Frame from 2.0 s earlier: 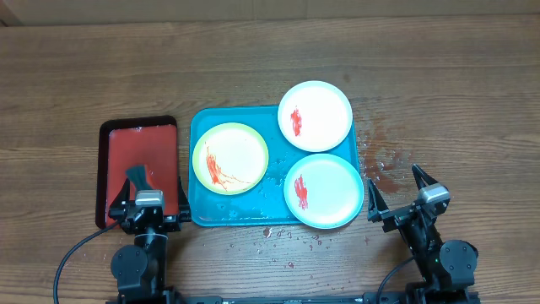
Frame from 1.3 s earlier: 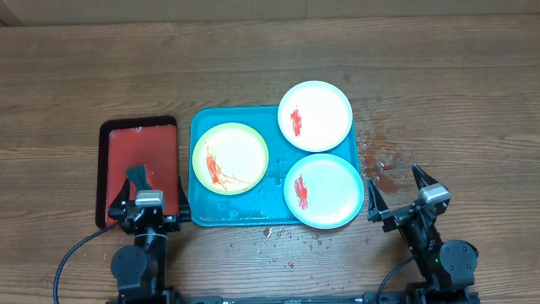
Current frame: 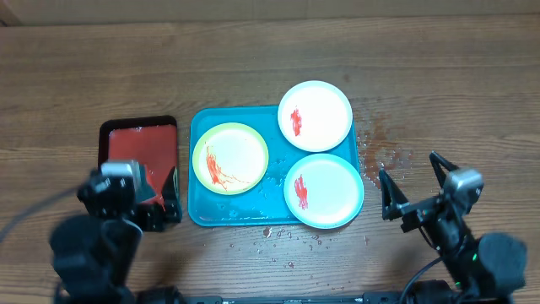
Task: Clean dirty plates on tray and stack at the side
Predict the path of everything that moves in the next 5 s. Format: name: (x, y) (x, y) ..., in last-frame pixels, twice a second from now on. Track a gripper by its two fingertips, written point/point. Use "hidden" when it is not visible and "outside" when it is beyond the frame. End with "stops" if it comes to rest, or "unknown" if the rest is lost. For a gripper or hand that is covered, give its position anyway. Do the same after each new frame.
dark green and red sponge: (141, 184) (141, 184) (141, 184) (141, 184) (141, 184) (141, 184) (141, 185) (141, 185) (142, 186) (135, 172) (184, 140)
robot's left gripper: (118, 167)/(172, 168) (117, 111)/(170, 110) (112, 131)/(158, 115) (90, 153)/(130, 132) (90, 176)/(124, 154) (94, 185)/(128, 164) (114, 184)/(135, 173) (130, 185)/(140, 180) (139, 186)/(143, 184) (135, 172)/(136, 172) (185, 132)/(186, 132)
robot's right gripper: (382, 171)/(430, 154) (377, 125)/(422, 117) (306, 113)/(332, 111) (267, 141)/(281, 139) (265, 151)/(276, 150) (267, 152)/(270, 152) (267, 152)/(267, 152) stops

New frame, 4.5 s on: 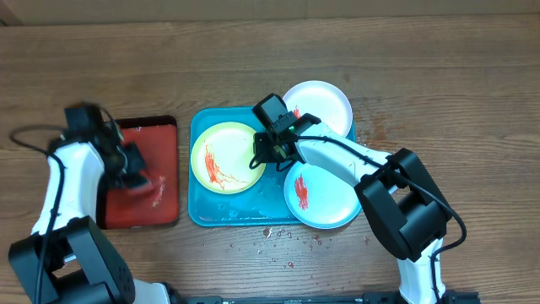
dark green and red sponge: (135, 172) (184, 140) (204, 151) (228, 158) (226, 152) (231, 162) (240, 167) (241, 159) (241, 153) (237, 160) (237, 151)
robot's left gripper: (135, 172)/(136, 172) (185, 132)/(186, 132) (205, 149)/(205, 149) (237, 174)/(238, 174) (225, 142)/(226, 142) (222, 167)/(222, 167) (236, 149)/(236, 149) (218, 174)/(218, 174) (230, 143)/(230, 143) (217, 170)/(217, 170) (217, 150)/(217, 150)

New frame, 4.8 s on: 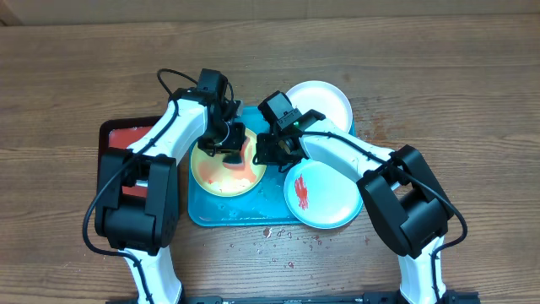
yellow plate: (228, 161) (228, 159) (229, 157) (228, 162) (228, 162) (229, 160) (229, 142) (238, 109) (234, 131) (232, 162) (232, 171)
dark green and red sponge: (235, 153) (239, 147) (240, 142) (212, 153) (238, 136) (182, 102) (145, 96) stops
robot's left gripper: (238, 150)/(238, 150) (208, 171)/(208, 171) (239, 133)/(239, 133) (209, 165)/(209, 165) (235, 127)/(235, 127) (185, 84)/(185, 84) (142, 84)/(142, 84) stops
robot's right gripper: (266, 158)/(266, 158) (266, 159)/(266, 159) (267, 158)/(267, 158) (266, 159)/(266, 159) (266, 160)/(266, 160) (274, 159)/(274, 159) (272, 137)/(272, 137) (278, 122)/(278, 122) (272, 140)/(272, 140) (272, 169)/(272, 169) (261, 154)/(277, 154)

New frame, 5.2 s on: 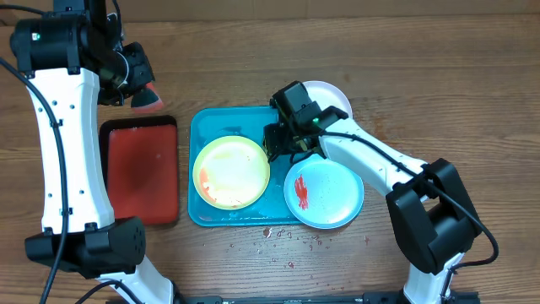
yellow plate: (231, 172) (231, 172) (236, 160) (238, 156) (239, 156) (240, 157) (238, 150) (237, 150) (238, 152) stops
dark green and red sponge: (146, 96) (147, 98) (173, 114) (207, 147) (230, 166) (247, 179) (221, 158) (217, 153) (223, 159) (229, 165) (240, 157)
robot's left gripper: (142, 85)/(143, 85) (144, 87)/(144, 87) (168, 100)/(168, 100) (209, 140)/(209, 140) (223, 156)/(223, 156) (252, 181)/(252, 181) (217, 155)/(217, 155) (215, 147)/(215, 147) (232, 146)/(232, 146) (236, 170)/(236, 170) (247, 152)/(248, 152)
robot's right gripper: (263, 145)/(279, 143) (262, 158)/(270, 157) (274, 164)/(274, 164) stops

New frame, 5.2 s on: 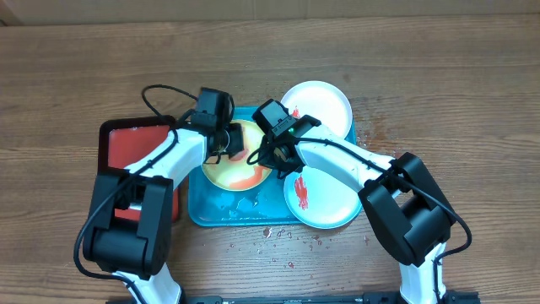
yellow plate: (238, 155) (237, 157) (237, 155) (241, 150) (245, 146) (246, 126) (246, 97) (247, 90) (248, 89) (246, 114) (298, 123)
dark green and red sponge: (235, 147) (224, 162) (241, 164) (204, 149) (167, 134) (153, 140) (153, 161) stops
robot's left gripper: (231, 141)/(231, 141) (213, 175)/(214, 175) (242, 158)/(242, 158) (178, 103)/(178, 103) (165, 116)/(165, 116) (126, 145)/(127, 145) (150, 156)/(150, 156) stops
robot's right gripper: (276, 162)/(276, 162) (275, 163)/(275, 163) (275, 162)/(275, 162) (272, 162)/(278, 163) (280, 163)/(280, 163) (289, 125)/(289, 125) (285, 109)/(285, 109) (288, 106)/(288, 106) (288, 107)/(288, 107) (272, 133)/(272, 133) (335, 117)/(335, 117)

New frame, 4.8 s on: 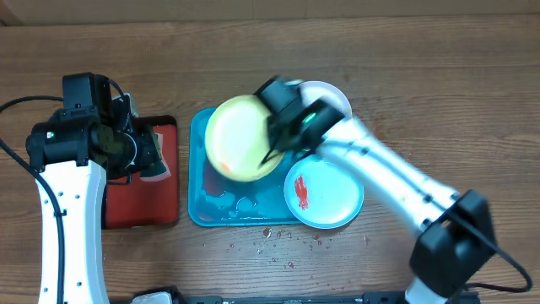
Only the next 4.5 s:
yellow plate: (244, 139) (380, 101) (399, 139) stops
dark green and red sponge: (154, 165) (154, 161) (154, 161) (154, 161) (154, 161) (154, 157) (154, 155) (154, 155) (154, 155) (160, 152)
robot's left gripper: (152, 154)/(152, 154) (152, 151)/(152, 151) (152, 151)/(152, 151) (152, 152)/(152, 151) (152, 152)/(152, 151) (151, 148)/(151, 148) (151, 146)/(151, 146) (151, 146)/(151, 146) (151, 146)/(151, 146) (157, 143)/(157, 143)
robot's right gripper: (289, 132)/(289, 132) (416, 124)/(416, 124) (429, 163)/(429, 163) (424, 173)/(431, 179) (423, 148)/(436, 158) (396, 154)/(411, 161) (399, 155)/(416, 162) (395, 169)/(413, 177) stops

